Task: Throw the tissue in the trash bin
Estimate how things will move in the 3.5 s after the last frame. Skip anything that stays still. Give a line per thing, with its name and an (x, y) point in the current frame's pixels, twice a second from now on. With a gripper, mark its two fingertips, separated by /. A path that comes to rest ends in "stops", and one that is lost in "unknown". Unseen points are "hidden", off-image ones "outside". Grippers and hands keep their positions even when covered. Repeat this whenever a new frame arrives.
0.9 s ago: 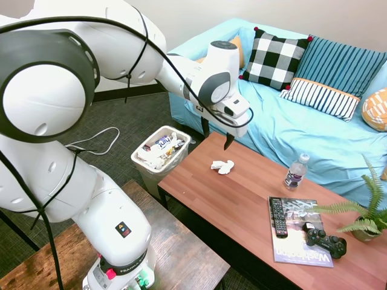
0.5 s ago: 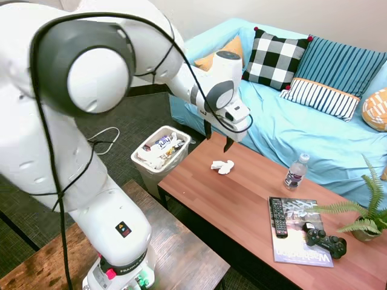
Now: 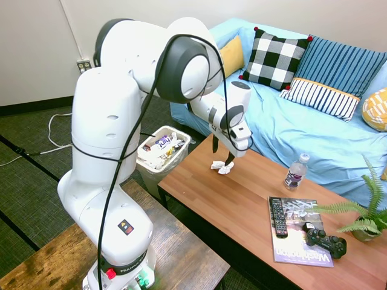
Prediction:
crumpled white tissue: (223, 167) (223, 167) (222, 167) (221, 167) (222, 164) (206, 140) (169, 128) (155, 132)
gripper: (226, 162)/(216, 150) (228, 170)/(219, 159) (229, 171)/(221, 159) (226, 170)/(219, 160) (224, 167)/(221, 162) (210, 140)/(210, 139) (165, 127)/(165, 127) (155, 133)/(154, 133)

